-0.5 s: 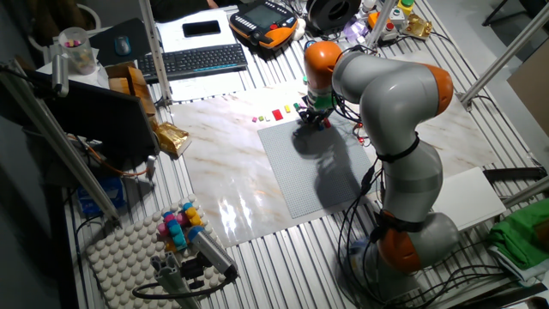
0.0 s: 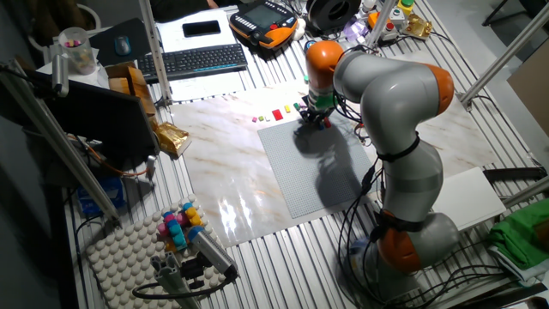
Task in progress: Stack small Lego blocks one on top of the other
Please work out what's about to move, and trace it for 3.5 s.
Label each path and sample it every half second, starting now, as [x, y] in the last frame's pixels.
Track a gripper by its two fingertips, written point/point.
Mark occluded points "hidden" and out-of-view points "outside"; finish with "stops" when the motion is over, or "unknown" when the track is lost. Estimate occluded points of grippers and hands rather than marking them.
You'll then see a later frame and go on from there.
robot gripper: [316, 122]/[322, 120] [316, 123]/[322, 121] [317, 124]/[323, 122] [313, 124]/[325, 121] [312, 123]/[326, 119] [314, 118]/[327, 115] [316, 116]/[330, 112] [319, 113]/[332, 109]

